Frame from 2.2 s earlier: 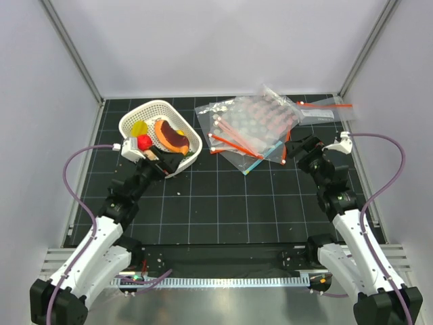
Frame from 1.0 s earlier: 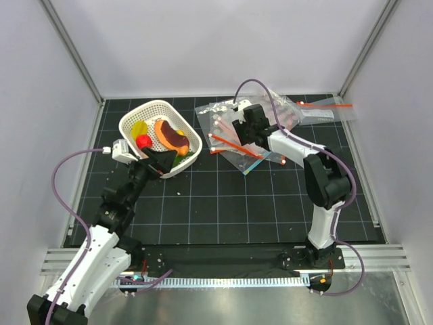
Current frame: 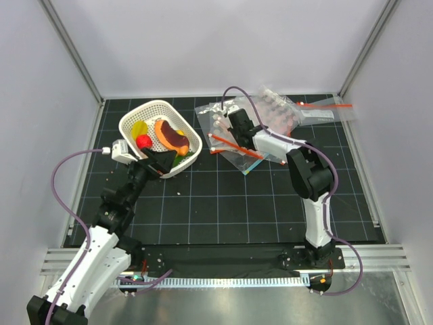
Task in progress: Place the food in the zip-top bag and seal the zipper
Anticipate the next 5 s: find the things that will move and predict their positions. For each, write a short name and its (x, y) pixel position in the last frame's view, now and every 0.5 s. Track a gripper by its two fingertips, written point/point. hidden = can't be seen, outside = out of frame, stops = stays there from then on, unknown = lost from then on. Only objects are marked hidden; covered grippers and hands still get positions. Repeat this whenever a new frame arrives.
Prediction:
clear dotted zip-top bag with pink zipper: (260, 122) (263, 131) (264, 139) (263, 139) (263, 139) (263, 139) (262, 139) (259, 139) (257, 138) (260, 137) (260, 137)
orange and dark red food slice: (171, 137) (171, 137) (171, 137) (171, 137) (171, 137) (168, 131) (166, 125) (178, 119) (202, 121) (214, 140) (216, 158)
robot's left gripper: (159, 156)/(174, 150) (160, 158)/(176, 151) (162, 156)/(180, 147) (170, 159)/(185, 145) (170, 158)/(178, 140) (177, 152)/(181, 140) (178, 142)/(178, 141) (180, 135)/(181, 134) (202, 148)/(203, 148) (210, 170)/(210, 171) (206, 189)/(206, 189)
robot's right gripper: (245, 139)/(245, 139) (246, 133)/(247, 133) (248, 152)/(248, 152) (247, 151)/(247, 151) (247, 151)/(247, 151) (247, 151)/(247, 151) (247, 151)/(247, 151) (244, 151)/(244, 151) (239, 153)/(240, 153) (246, 149)/(247, 149) (247, 149)/(247, 149)

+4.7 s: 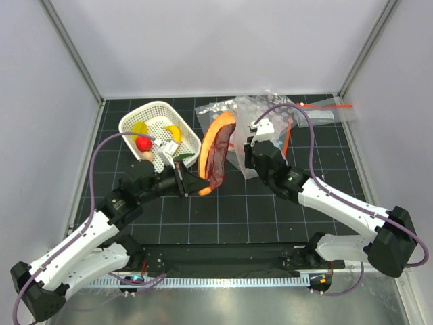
clear dotted zip-top bag with pink zipper: (260, 137) (260, 137) (260, 137) (260, 138) (260, 140) (259, 141) (256, 141) (250, 140) (250, 142) (252, 147) (252, 171)
orange and dark red food slice: (215, 153) (217, 160) (220, 164) (223, 162) (227, 157) (228, 149) (233, 143) (235, 134) (235, 137) (246, 143) (254, 173)
robot's left gripper: (207, 181)/(208, 181) (209, 196)/(210, 196) (211, 194)/(212, 194) (212, 188)/(213, 188) (217, 181)/(218, 181) (221, 169)/(222, 169) (226, 161)/(227, 161) (228, 152)/(229, 152) (230, 156)/(231, 156) (240, 157)/(241, 157) (236, 157)/(248, 155)
robot's right gripper: (246, 149)/(247, 149) (247, 149)/(247, 149) (247, 149)/(247, 149) (247, 149)/(247, 149) (246, 151)/(246, 151) (240, 151)/(241, 151) (237, 154)/(237, 154) (234, 155)/(235, 155) (233, 157)/(233, 157) (233, 159)/(233, 159) (237, 156)/(237, 156)

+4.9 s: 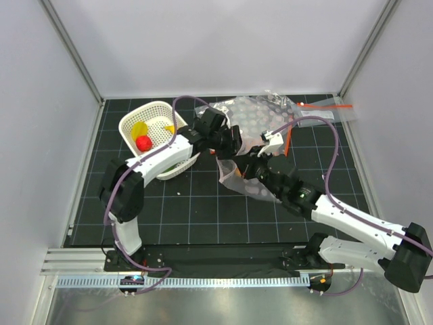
clear dotted zip-top bag with pink zipper: (252, 171) (256, 171) (256, 171) (256, 171) (256, 171) (256, 171) (256, 171) (252, 174) (244, 177) (240, 182) (249, 186)
orange and dark red food slice: (254, 173) (260, 180) (261, 181) (261, 181) (261, 181) (261, 181) (261, 181) (254, 181) (242, 181) (233, 184) (241, 188)
yellow banana: (174, 140) hidden (174, 140) (174, 140) (174, 140) (174, 141) (173, 144) (187, 144) (203, 142) (223, 144) (239, 152)
red round fruit: (143, 143) (143, 143) hidden hidden hidden hidden hidden hidden hidden (153, 147) (153, 148)
robot's left gripper: (237, 158)/(248, 155) (224, 150)/(237, 148) (176, 144)/(194, 135) (163, 152)/(184, 142) (161, 149)/(181, 143) (170, 143)/(178, 140) (170, 148)/(177, 145) (191, 141)/(199, 139) (204, 142)/(211, 142) (224, 145)/(230, 148) (238, 153)/(244, 157)
robot's right gripper: (235, 157)/(235, 157) (247, 153)/(247, 154) (249, 155)/(249, 155) (250, 154)/(250, 154) (249, 155)/(250, 155) (249, 155)/(250, 155) (249, 155)/(250, 155) (245, 158)/(245, 158) (229, 160)/(229, 160) (228, 161)/(229, 161) (247, 158)/(247, 157)

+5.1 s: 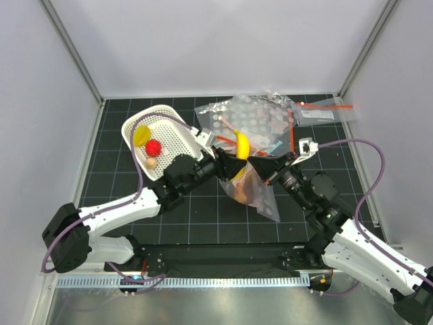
clear dotted zip-top bag with pink zipper: (251, 186) (268, 177) (265, 181) (264, 182) (262, 181) (250, 170) (236, 158) (247, 169) (240, 174) (238, 174) (245, 174)
orange and dark red food slice: (244, 189) (262, 190) (261, 191) (260, 191) (258, 189) (247, 182) (226, 178) (246, 189) (233, 192) (231, 196) (240, 195)
yellow banana: (242, 154) (252, 161) (254, 168) (253, 168) (252, 167) (247, 161) (232, 164) (247, 168) (239, 174) (237, 175) (245, 173)
robot's left gripper: (240, 157)/(246, 160) (252, 164)/(259, 173) (245, 157)/(260, 169) (225, 148)/(243, 157) (231, 158)/(241, 162) (239, 152)/(240, 152) (236, 137)/(237, 137) (234, 157)/(234, 157) (239, 156)/(239, 156) (235, 153)/(235, 153) (234, 153)/(235, 153)
robot's right gripper: (250, 156)/(250, 156) (260, 152)/(260, 152) (263, 152)/(263, 152) (262, 152)/(262, 152) (262, 153)/(263, 152) (260, 153)/(260, 153) (260, 151)/(260, 151) (251, 145)/(261, 144) (250, 151)/(266, 148) (243, 156)/(256, 154) (258, 152)/(259, 152)

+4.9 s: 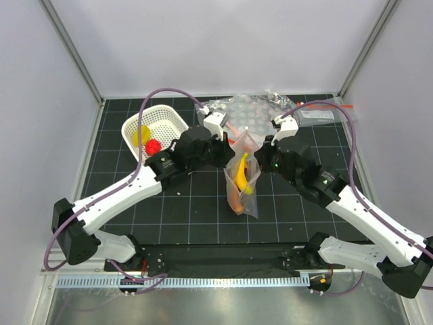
clear dotted zip-top bag with pink zipper: (243, 174) (262, 174) (257, 175) stops
orange and dark red food slice: (236, 195) (268, 192) (263, 191) (262, 191) (262, 191) (262, 191) (262, 191) (260, 194) (258, 196) (258, 194) (261, 193)
yellow banana: (242, 173) (264, 172) (259, 175) (258, 175) (258, 175) (258, 176) (258, 176) (257, 178) (258, 179) (261, 177) (262, 175)
red round fruit: (153, 148) (153, 148) hidden (153, 148) (153, 148) (181, 146) (210, 145) (239, 154) (252, 169) (251, 191) (253, 192)
robot's left gripper: (233, 152)/(234, 153) (207, 142)/(232, 146) (166, 134)/(190, 129) (141, 130)/(163, 122) (145, 146)/(164, 141) (152, 151)/(164, 146) (198, 138)/(210, 136) (234, 150)/(245, 153) (244, 160)/(262, 166) (223, 148)/(246, 154) (156, 113)/(181, 104)
robot's right gripper: (257, 153)/(257, 153) (262, 147)/(263, 147) (255, 152)/(255, 152) (256, 152)/(256, 152) (256, 152)/(256, 152) (256, 152)/(256, 152) (253, 154)/(254, 154) (256, 154)/(257, 154) (265, 152)/(265, 152) stops

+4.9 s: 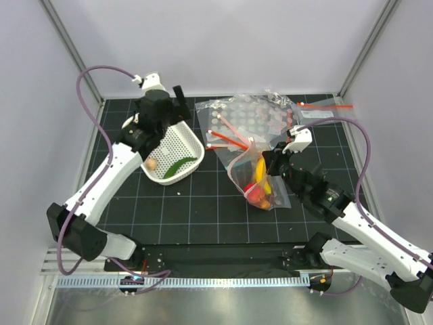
yellow star fruit: hidden (141, 135) (141, 135) (144, 134) (152, 138) (188, 129) (237, 145) (256, 163) (270, 179) (273, 183) (273, 183)
robot's left gripper: (163, 113)/(188, 106) (145, 117)/(168, 109) (132, 129)/(154, 124) (138, 138)/(154, 134) (144, 140)/(157, 136) (186, 125)/(200, 122) (238, 142)/(249, 147) (251, 153)/(262, 160) (236, 148)/(256, 160) (178, 140)/(205, 145) (167, 138)/(190, 144)

